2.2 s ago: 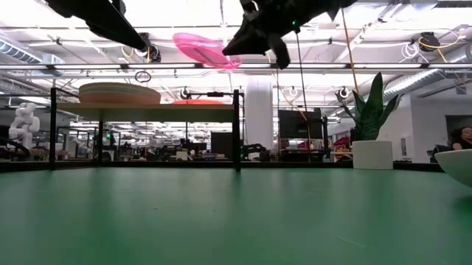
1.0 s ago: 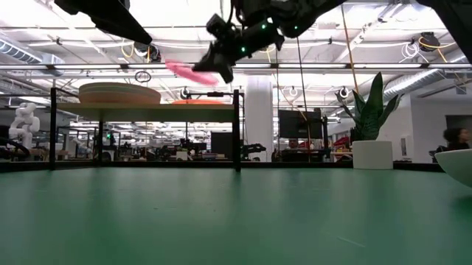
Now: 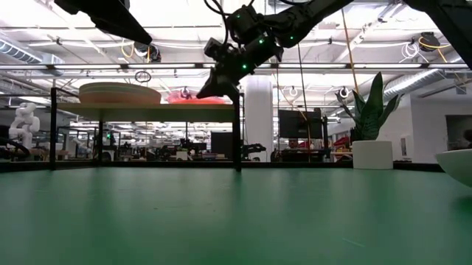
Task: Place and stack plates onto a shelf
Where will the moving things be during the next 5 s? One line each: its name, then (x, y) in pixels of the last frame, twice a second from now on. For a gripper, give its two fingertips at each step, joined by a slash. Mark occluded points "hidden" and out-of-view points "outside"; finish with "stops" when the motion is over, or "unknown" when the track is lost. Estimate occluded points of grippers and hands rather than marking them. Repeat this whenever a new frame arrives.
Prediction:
pale green plate: (465, 167) (465, 167) (465, 167) (465, 167) (465, 167) (465, 167) (465, 167) (465, 164) (459, 152) (441, 144) (336, 18)
robot's left gripper: (152, 42)/(139, 28) (152, 42)/(139, 28) (150, 41)/(136, 27) (148, 39)/(133, 21) (152, 33)/(139, 14) (155, 34)/(142, 16) (173, 56)/(162, 40) (183, 48)/(171, 23) (184, 48)/(173, 22) (184, 45)/(168, 24) (195, 8)/outside
robot's right gripper: (199, 97)/(199, 96) (197, 92)/(197, 89) (196, 70)/(196, 67) (243, 11)/(240, 13) outside outside outside outside outside outside outside

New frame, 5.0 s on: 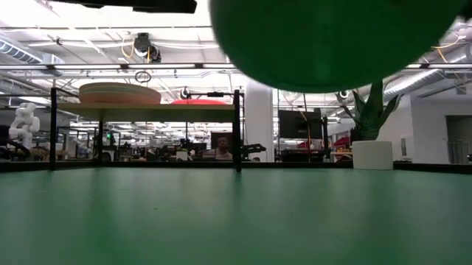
pale green plate: (336, 18) (277, 32) (268, 46) (251, 48) (229, 42) (200, 38) (169, 43) (144, 61) (123, 76) (120, 80) (119, 89)
robot's left gripper: (195, 8)/outside (209, 28)/(184, 38) (198, 44)/(193, 46) (193, 48)/(190, 49) (185, 41)/(183, 42) (174, 22)/(174, 23) (152, 36)/(152, 36) (132, 62)/(132, 62) (122, 72)/(122, 73) (121, 74)/(121, 74) (115, 88)/(115, 88)
robot's right gripper: outside (373, 32)/(373, 32) (367, 51)/(367, 51) (339, 1)/(313, 3) outside outside (347, 10)/(347, 10) (346, 15)/(346, 15) (347, 17)/(347, 17) stops

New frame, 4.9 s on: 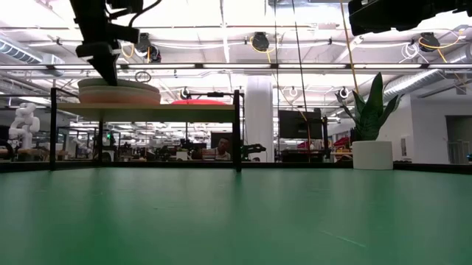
robot's left gripper: (116, 87)/(115, 88) (122, 83)/(121, 87) (120, 62)/(121, 64) (131, 39)/(130, 36) (131, 37)/(129, 35) (108, 58)/(106, 57) (104, 47)/(101, 45) (94, 42)/(92, 40) (91, 45)/(89, 43) (97, 48)/(95, 47) (98, 45)/(96, 44)
robot's right gripper: (348, 20)/(348, 20) (348, 20)/(348, 20) (348, 19)/(348, 19) (347, 32)/(347, 32) (360, 45)/(360, 45) (371, 73)/(371, 73) (370, 85)/(370, 85) (374, 78)/(374, 78) (372, 73)/(372, 73) stops

